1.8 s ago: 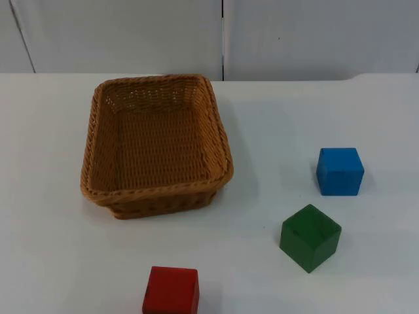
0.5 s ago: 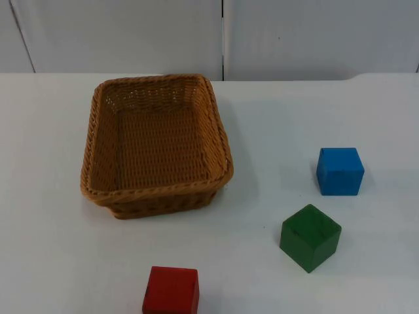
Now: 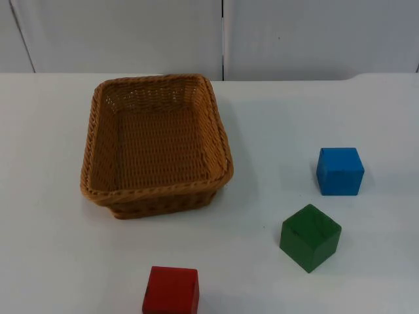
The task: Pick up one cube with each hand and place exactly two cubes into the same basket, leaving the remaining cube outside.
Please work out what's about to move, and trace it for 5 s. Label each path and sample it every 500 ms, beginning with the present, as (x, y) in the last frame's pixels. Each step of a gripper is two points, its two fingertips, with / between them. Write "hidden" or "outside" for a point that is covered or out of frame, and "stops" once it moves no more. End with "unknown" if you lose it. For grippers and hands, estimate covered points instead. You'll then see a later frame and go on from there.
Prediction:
robot's left gripper: outside outside outside outside outside outside/(31, 174) (59, 211)/(129, 224) (97, 239)/(165, 253) (123, 262)/(191, 276) (129, 273)/(195, 284) (127, 280)/(193, 292)
robot's right gripper: outside outside outside outside (387, 90)/outside (348, 112)/(401, 105) (341, 123)/(393, 118) (332, 142)/(383, 138) (325, 138)/(376, 138) (320, 135)/(371, 135) (306, 156)/(355, 155)

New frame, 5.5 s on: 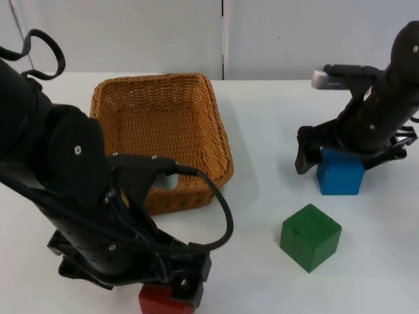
red cube: (170, 295) (162, 253) (153, 210) (143, 178) (141, 169) (143, 163) (143, 154) (135, 142) (142, 139) (153, 156) (156, 159)
blue cube: (340, 171) (353, 123) (365, 74) (379, 53) (386, 56) (372, 62) (334, 64) (259, 61) (209, 81) (186, 94) (183, 98)
robot's left gripper: (126, 285)/(191, 297) (140, 288)/(176, 295) (142, 233)/(179, 239) (127, 166)/(167, 172) (126, 165)/(166, 173) (127, 159)/(166, 167) (138, 150)/(175, 161) (108, 130)/(142, 138) (130, 135)/(160, 146) (143, 154)/(170, 167) (145, 156)/(171, 170)
robot's right gripper: (306, 170)/(354, 169) (316, 167)/(342, 166) (328, 81)/(357, 81) (347, 41)/(377, 41) (351, 56)/(381, 53) (352, 57)/(381, 54) (293, 62)/(320, 57) (227, 56)/(252, 51) (185, 73)/(208, 73) (156, 93)/(178, 89) (157, 91)/(179, 86)

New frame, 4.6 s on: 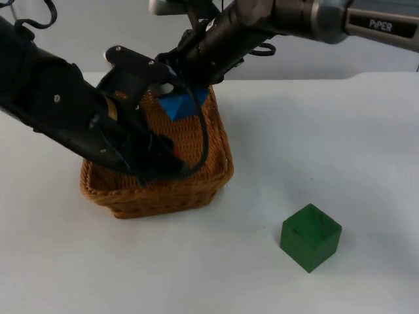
red cube: (155, 159) (156, 160) (156, 165) (156, 168) stops
blue cube: (183, 96) (183, 98) (170, 116) (143, 117) stops
robot's left gripper: (144, 156)/(170, 169) (145, 155)/(171, 169) (145, 154)/(173, 168) (138, 130)/(182, 151) (103, 29)/(158, 51) outside outside outside outside outside outside
robot's right gripper: (156, 90)/(179, 86) (157, 93)/(179, 88) (157, 102)/(181, 96) (148, 68)/(182, 61) outside outside outside outside outside outside outside

